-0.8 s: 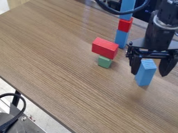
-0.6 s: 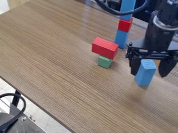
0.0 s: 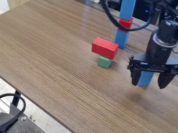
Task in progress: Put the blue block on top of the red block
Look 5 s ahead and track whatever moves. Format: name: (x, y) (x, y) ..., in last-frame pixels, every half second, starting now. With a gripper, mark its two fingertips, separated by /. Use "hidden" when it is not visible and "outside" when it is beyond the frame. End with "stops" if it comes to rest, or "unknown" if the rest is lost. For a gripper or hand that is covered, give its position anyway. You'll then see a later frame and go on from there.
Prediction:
blue rectangular block: (145, 73) (145, 73) (145, 73) (145, 73) (147, 66) (145, 42) (128, 27) (126, 23) (121, 24) (115, 26) (113, 27)
black robot gripper: (135, 85)/(161, 89) (136, 84)/(162, 87) (137, 77)/(163, 80) (138, 74)/(159, 77) (138, 67)/(156, 68) (135, 46)/(155, 42) (119, 31)/(138, 28) (116, 27)/(136, 24) (111, 27)/(130, 25) (105, 28)/(123, 26) (104, 31)/(121, 29)

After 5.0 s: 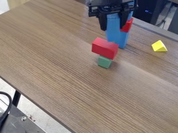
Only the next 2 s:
blue rectangular block: (113, 27) (111, 28) (109, 30) (107, 32) (106, 32)
black robot gripper: (104, 31)/(121, 29) (102, 31)/(119, 29) (100, 33)/(117, 32) (98, 34)/(116, 33) (95, 35)/(116, 34)

